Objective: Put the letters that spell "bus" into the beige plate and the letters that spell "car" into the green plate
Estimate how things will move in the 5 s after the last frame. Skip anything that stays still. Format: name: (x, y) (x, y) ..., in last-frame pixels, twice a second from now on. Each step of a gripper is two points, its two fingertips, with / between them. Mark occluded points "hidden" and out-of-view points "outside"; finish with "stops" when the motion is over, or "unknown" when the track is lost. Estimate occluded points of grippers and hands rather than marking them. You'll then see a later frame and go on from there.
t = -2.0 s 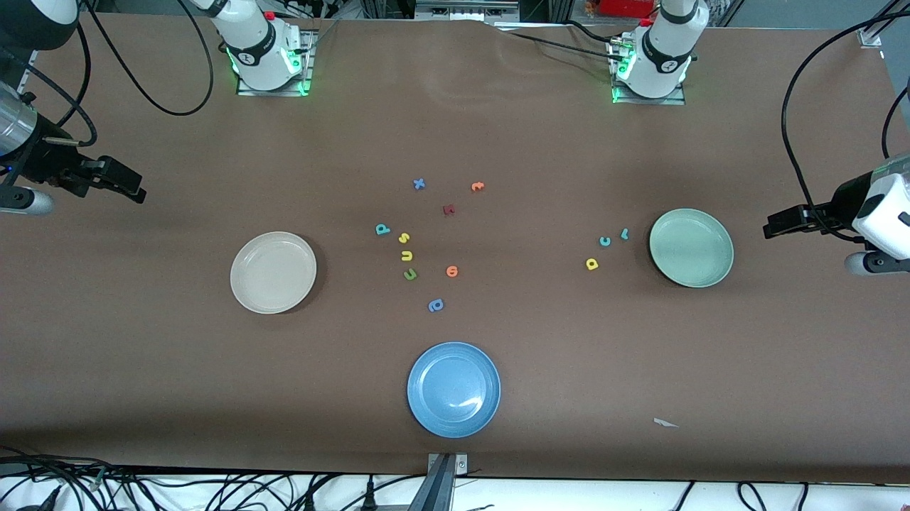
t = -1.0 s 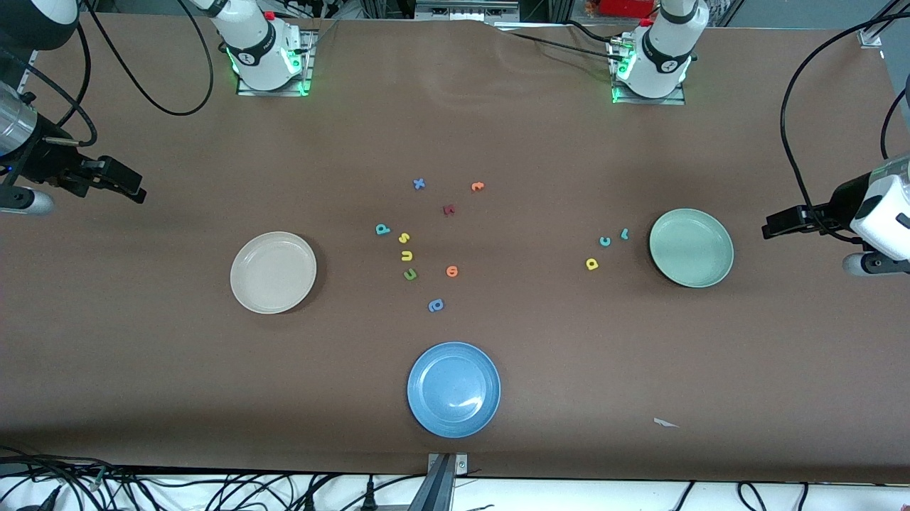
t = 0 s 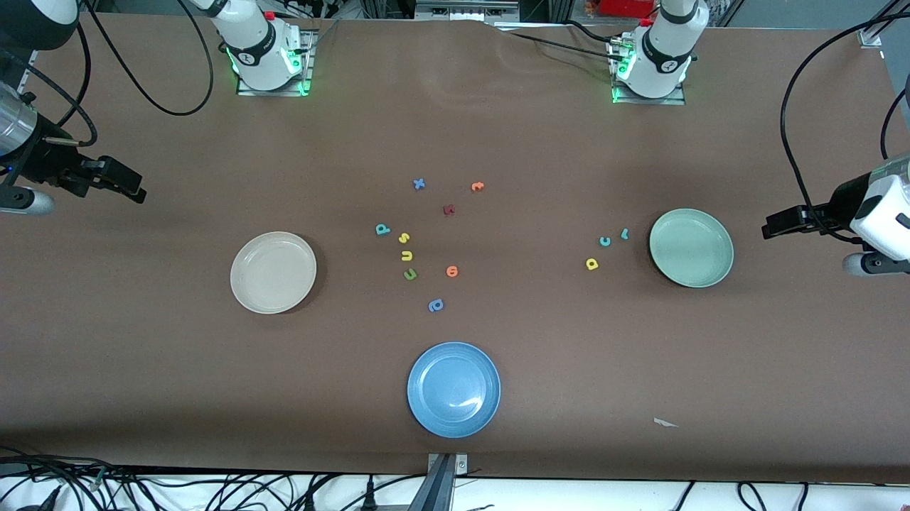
robot's left gripper: (764, 233)/(815, 229) (739, 235)/(789, 231) (663, 254)/(706, 239) (617, 278)/(650, 255) (595, 282)/(624, 258) (588, 282)/(614, 261) (582, 281)/(604, 262) (578, 273)/(600, 256) (581, 269)/(597, 257) (585, 265)/(592, 260) (588, 267)/(593, 263)
robot's right gripper: (89, 193)/(142, 199) (89, 193)/(142, 199) (109, 192)/(162, 195) (231, 220)/(277, 227) (314, 227)/(350, 244) (353, 224)/(372, 250) (369, 217)/(384, 244) (374, 219)/(386, 240) (379, 227)/(385, 237) (375, 231)/(380, 240) (298, 250)/(306, 258)

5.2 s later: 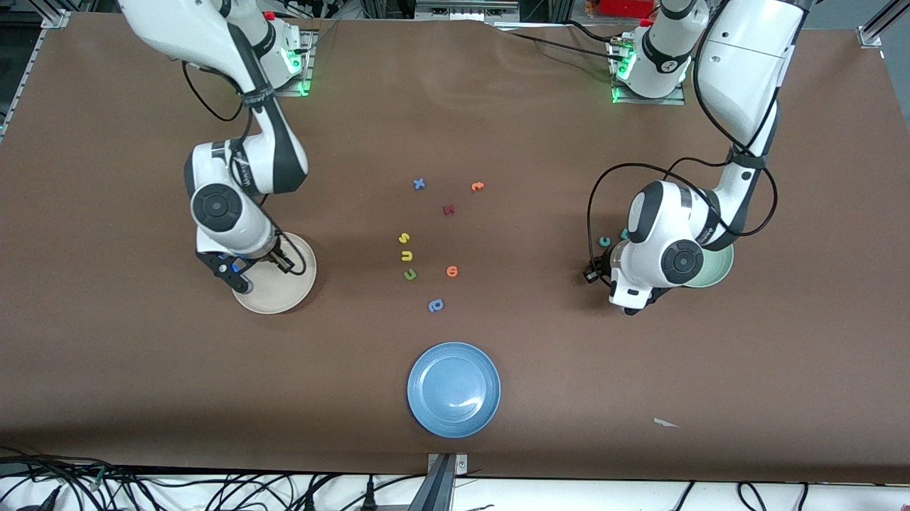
robot's left gripper: (593, 263)/(596, 261) (599, 255)/(602, 253) (664, 229)/(667, 227) (681, 216)/(688, 215) (658, 228)/(690, 220) (608, 250)/(638, 235) (595, 252)/(618, 238) (595, 248)/(616, 236) (599, 244)/(614, 236) (602, 242)/(610, 237) (606, 243)/(615, 238)
robot's right gripper: (272, 254)/(280, 261) (262, 250)/(276, 261) (279, 243)/(310, 265) (341, 229)/(377, 243) (381, 224)/(411, 234) (399, 229)/(417, 234) (401, 234)/(418, 239) (397, 239)/(414, 244) (397, 241)/(411, 246) (401, 243)/(408, 245) (365, 256)/(373, 258)

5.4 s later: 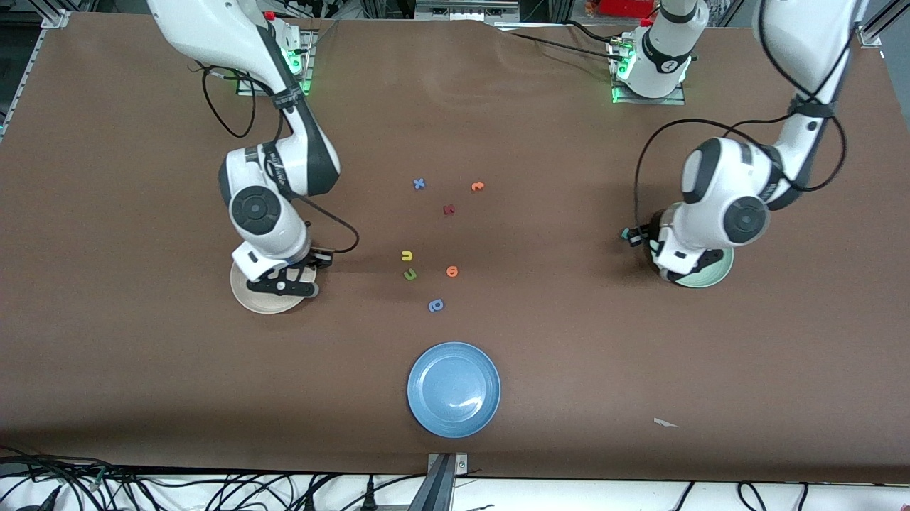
robot's left gripper: (634, 233)/(644, 228) (699, 226)/(710, 224) (692, 228)/(713, 224) (668, 235)/(704, 227) (621, 241)/(653, 230) (612, 239)/(635, 230) (610, 243)/(633, 234) (609, 244)/(632, 235) (613, 241)/(635, 232) (615, 239)/(633, 231) (621, 236)/(627, 234)
robot's right gripper: (303, 266)/(312, 267) (282, 260)/(293, 262) (279, 261)/(314, 266) (336, 248)/(374, 252) (376, 249)/(412, 249) (393, 256)/(412, 257) (398, 257)/(416, 257) (404, 256)/(414, 256) (377, 272)/(387, 273) (290, 278)/(301, 279) (268, 271)/(281, 272)

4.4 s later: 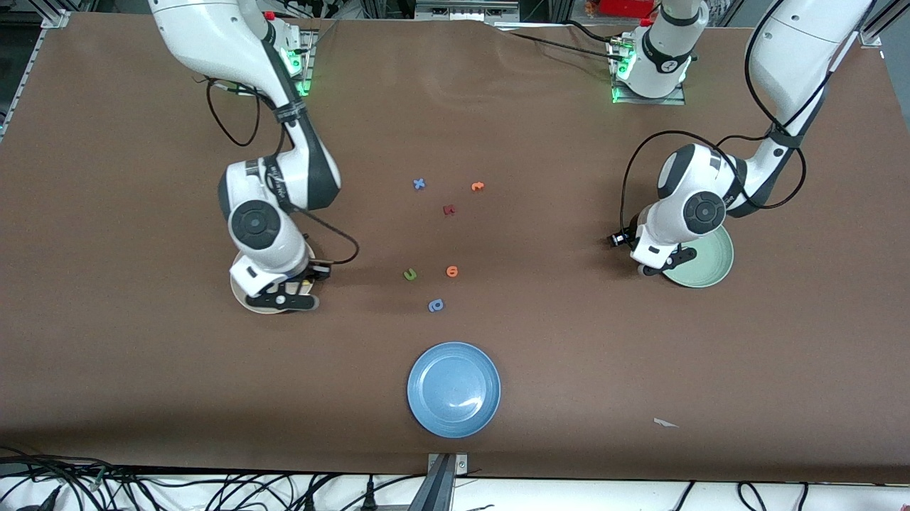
robot's left gripper: (614, 239)/(635, 231) (621, 236)/(627, 234) (624, 238)/(630, 236) (647, 233)/(654, 230) (693, 224)/(700, 223) (682, 232)/(700, 228) (723, 232)/(767, 221) (770, 234)/(819, 220) (776, 239)/(826, 225) (763, 244)/(813, 229) (762, 241)/(812, 228)
robot's right gripper: (299, 278)/(311, 279) (269, 271)/(280, 272) (264, 273)/(299, 275) (328, 261)/(366, 270) (374, 261)/(404, 280) (379, 267)/(409, 285) (321, 281)/(362, 290) (238, 263)/(287, 266) (154, 231)/(207, 232) (93, 178)/(150, 177) (100, 174)/(155, 173)

